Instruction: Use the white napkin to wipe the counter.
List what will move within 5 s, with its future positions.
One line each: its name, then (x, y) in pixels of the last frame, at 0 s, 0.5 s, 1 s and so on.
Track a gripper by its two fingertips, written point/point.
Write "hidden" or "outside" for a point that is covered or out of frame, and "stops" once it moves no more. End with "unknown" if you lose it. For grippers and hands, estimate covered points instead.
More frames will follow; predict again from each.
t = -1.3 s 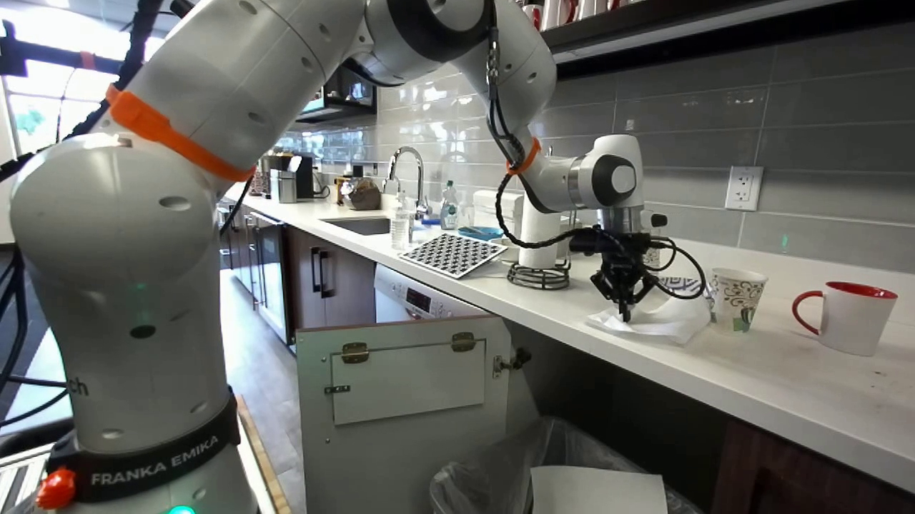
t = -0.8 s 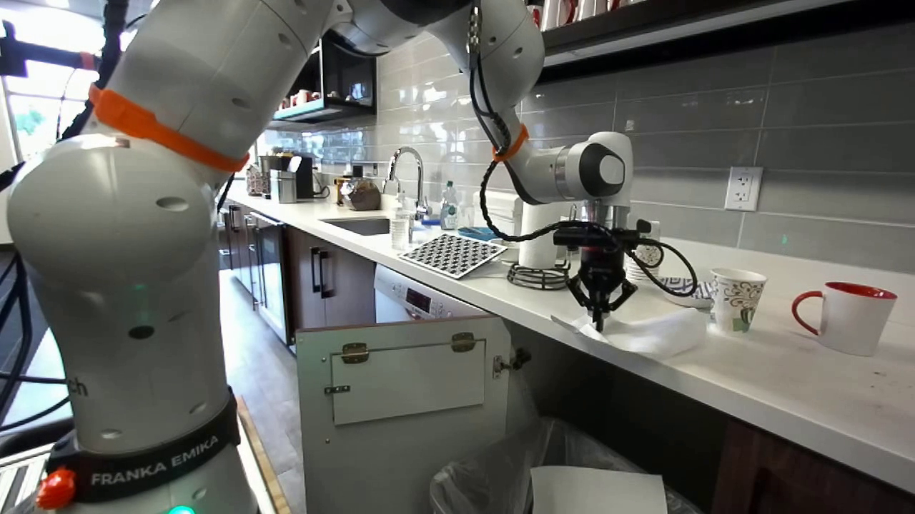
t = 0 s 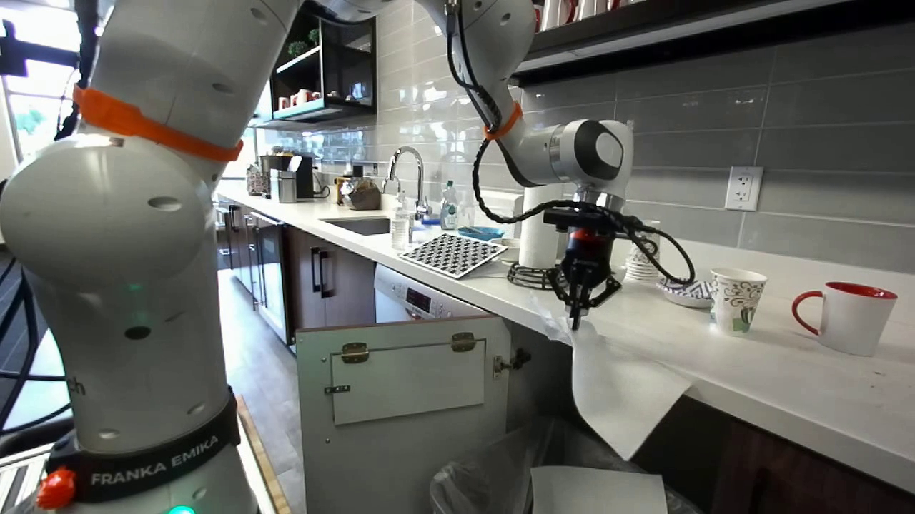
white napkin: (618, 381) (606, 334) (621, 310) (625, 304) (622, 316) (607, 320) (594, 326) (596, 319) (598, 312) (605, 306) (621, 301)
gripper: (574, 330)/(574, 330) (609, 269)/(609, 269) (623, 256)/(622, 256) (624, 283)/(624, 282) (622, 302)/(622, 302) (604, 311)/(603, 311) (581, 325)/(581, 324) (565, 335)/(565, 335) (595, 291)/(594, 291) (621, 243)/(620, 243) (632, 255)/(632, 255)

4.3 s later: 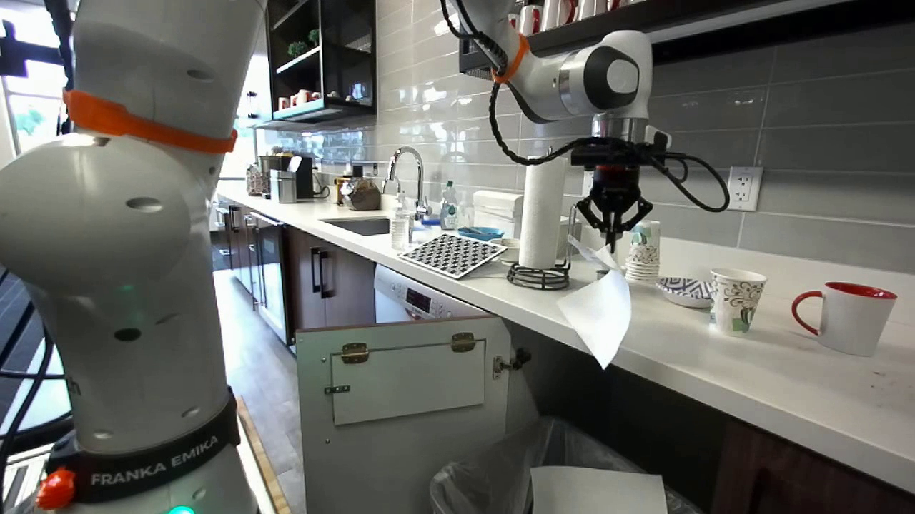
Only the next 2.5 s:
white napkin: (599, 307) (615, 303) (632, 298) (623, 301) (614, 303) (606, 306)
gripper: (612, 252)/(611, 252) (632, 247)/(631, 247) (637, 269)/(627, 269) (653, 268)/(616, 268) (649, 262)/(605, 260) (639, 246)/(594, 245)

